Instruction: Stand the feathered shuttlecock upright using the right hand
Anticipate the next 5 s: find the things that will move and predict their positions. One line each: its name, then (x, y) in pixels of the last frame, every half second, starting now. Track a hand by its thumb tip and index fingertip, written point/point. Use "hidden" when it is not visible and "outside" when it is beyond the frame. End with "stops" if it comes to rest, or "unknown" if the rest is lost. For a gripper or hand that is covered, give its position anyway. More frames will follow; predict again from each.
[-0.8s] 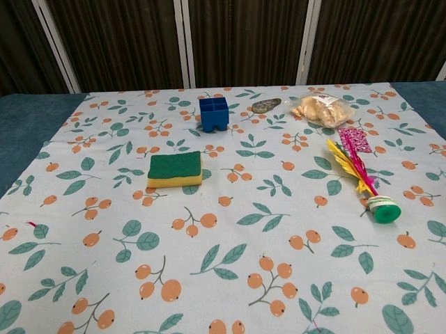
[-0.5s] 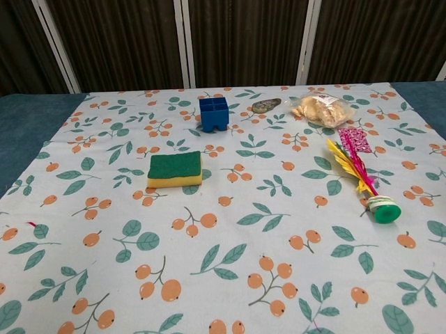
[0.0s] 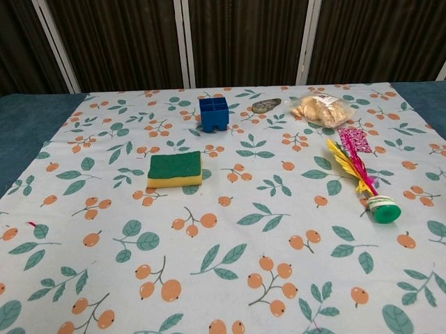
colorful feathered shuttlecock: (363, 179) (363, 179) (363, 179) (363, 179) (363, 179) (362, 179) (362, 180) (355, 165) (349, 142) (360, 86) (388, 102)
right robot hand: outside (436, 95)/(445, 78) (386, 123)/(394, 105) (339, 148)/(347, 130) (344, 147)/(351, 136) (344, 151)/(350, 142) (345, 154)/(350, 147) (341, 139)/(345, 133) (341, 119)/(344, 113) (372, 79)/(375, 71) (397, 81)/(401, 74)

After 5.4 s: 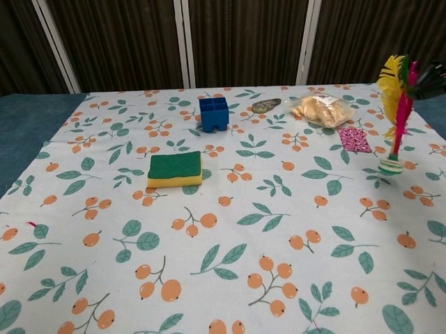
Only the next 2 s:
colorful feathered shuttlecock: (397, 110) (400, 113) (411, 128) (416, 131) (408, 143)
right robot hand: (407, 93)/(411, 86) (413, 102)/(418, 94) (422, 114)/(427, 107) (434, 121)/(439, 111) (440, 122)/(445, 108)

